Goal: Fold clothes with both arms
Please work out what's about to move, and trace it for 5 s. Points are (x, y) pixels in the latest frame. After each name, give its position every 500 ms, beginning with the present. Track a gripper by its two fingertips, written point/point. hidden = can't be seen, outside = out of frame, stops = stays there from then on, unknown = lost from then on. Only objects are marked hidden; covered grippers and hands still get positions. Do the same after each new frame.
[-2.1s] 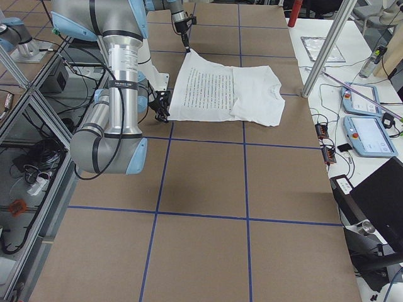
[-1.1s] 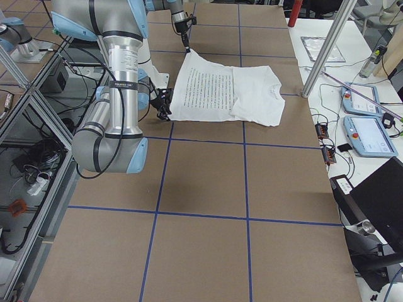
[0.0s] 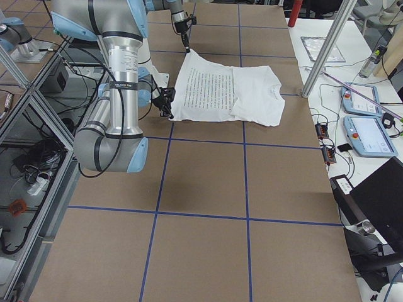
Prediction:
white printed T-shirt: (227, 92) (224, 89) (221, 87) (219, 85) (226, 86) (230, 87) (232, 87) (233, 88) stops
robot's left gripper: (189, 53)/(189, 53) (188, 49)/(188, 49) (181, 27)/(181, 27) (186, 29)/(186, 29) (209, 30)/(209, 31) (229, 25)/(229, 26) (239, 33)/(239, 34) (249, 46)/(249, 46) (256, 58)/(256, 58) (253, 63)/(253, 64) (250, 59)/(249, 63)
robot's right gripper: (173, 118)/(173, 118) (175, 105)/(175, 106) (167, 83)/(167, 83) (176, 77)/(176, 78) (199, 75)/(199, 75) (220, 78)/(220, 78) (236, 80)/(236, 81) (254, 87)/(254, 87) (261, 98)/(261, 98) (257, 106)/(257, 106) (256, 102)/(256, 108)

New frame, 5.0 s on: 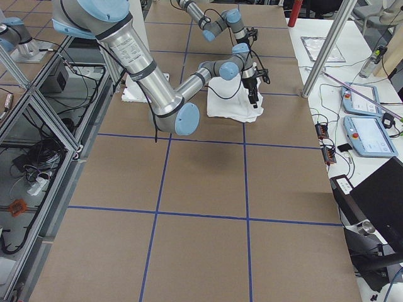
white printed T-shirt: (235, 91) (235, 91) (235, 91) (234, 90) (233, 88) (241, 78) (249, 70) (254, 70) (258, 71) stops
robot's left gripper: (251, 60)/(250, 63) (235, 53)/(232, 58) (222, 60)/(219, 64) (217, 67)/(216, 68) (218, 64)/(217, 65) (237, 50)/(236, 50) (267, 44)/(267, 45) (282, 47)/(282, 48) (280, 36)/(278, 41) (272, 28)/(269, 36) (266, 22)/(264, 29)
robot's right gripper: (257, 103)/(256, 108) (253, 101)/(252, 110) (251, 101)/(251, 110) (250, 100)/(250, 110) (250, 100)/(250, 110) (250, 100)/(250, 109) (250, 98)/(250, 107) (249, 93)/(248, 103) (250, 80)/(248, 90) (254, 72)/(253, 82) (252, 69)/(251, 79)

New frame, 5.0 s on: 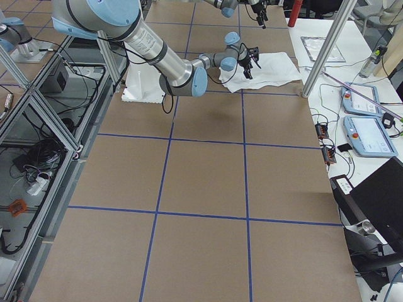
robot's right gripper: (252, 69)/(251, 79) (253, 72)/(254, 81) (253, 74)/(254, 82) (252, 77)/(253, 84) (253, 79)/(253, 79) (251, 86)/(251, 86) (251, 81)/(252, 88) (240, 76)/(237, 87) (229, 81)/(224, 89) (226, 81)/(220, 90) (226, 84)/(222, 88)

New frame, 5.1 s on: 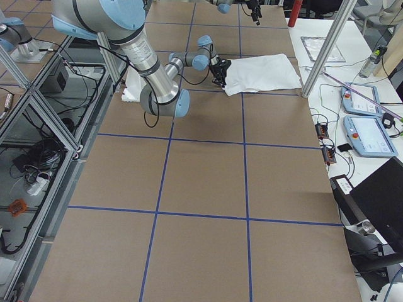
white printed T-shirt: (260, 74) (260, 74) (260, 74) (260, 74) (260, 74) (260, 74) (260, 74) (259, 74) (257, 74) (252, 75) (238, 77)
robot's left gripper: (260, 19)/(258, 26) (260, 19)/(258, 26) (258, 20)/(256, 25) (241, 32)/(241, 35) (225, 55)/(228, 57) (223, 61)/(226, 63) (222, 60)/(225, 62) (221, 62)/(223, 64) (220, 64)/(221, 64) (217, 59)/(217, 59) (204, 59)/(204, 59)
robot's right gripper: (225, 85)/(223, 87) (225, 85)/(225, 86) (226, 81)/(226, 81) (226, 79)/(226, 79) (226, 79)/(226, 80) (226, 79)/(226, 80) (226, 80)/(226, 80) (226, 80)/(226, 80) (226, 80)/(226, 80) (223, 83)/(223, 84) (205, 78)/(205, 78)

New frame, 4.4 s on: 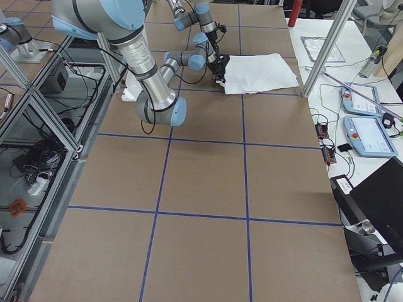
white printed T-shirt: (256, 74) (241, 76) (226, 78) (224, 79) (227, 79) (232, 78) (237, 77) (240, 76) stops
robot's left gripper: (218, 60)/(218, 60) (207, 59)/(207, 59) (194, 54)/(194, 54) (194, 49)/(194, 49) (213, 47)/(213, 47) (235, 45)/(235, 45) (248, 51)/(248, 51) (256, 57)/(256, 57) (259, 43)/(259, 47) (259, 33)/(258, 39) (259, 32)/(258, 38)
robot's right gripper: (224, 82)/(224, 83) (209, 80)/(209, 80) (197, 72)/(197, 72) (203, 69)/(202, 69) (218, 66)/(218, 66) (237, 65)/(237, 65) (245, 71)/(245, 71) (247, 74)/(247, 74) (250, 63)/(248, 69) (242, 68)/(239, 77) (245, 79)/(243, 87)

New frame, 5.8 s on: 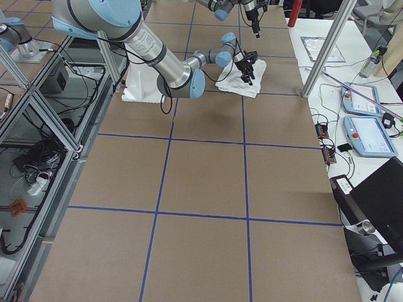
robot's left gripper: (259, 32)/(258, 38) (259, 32)/(258, 38) (258, 32)/(257, 38) (258, 32)/(257, 38) (257, 31)/(256, 37) (255, 30)/(254, 36) (251, 15)/(247, 22) outside/(242, 0) outside outside/(219, 2) outside/(217, 1)
robot's right gripper: (254, 79)/(251, 85) (251, 81)/(249, 86) (251, 83)/(251, 83) (259, 86)/(259, 86) (261, 84)/(260, 87) (259, 71)/(257, 79) (258, 75)/(258, 85) (260, 117)/(267, 129) (237, 177)/(245, 195) (209, 206)/(213, 229) (201, 211)/(203, 235)

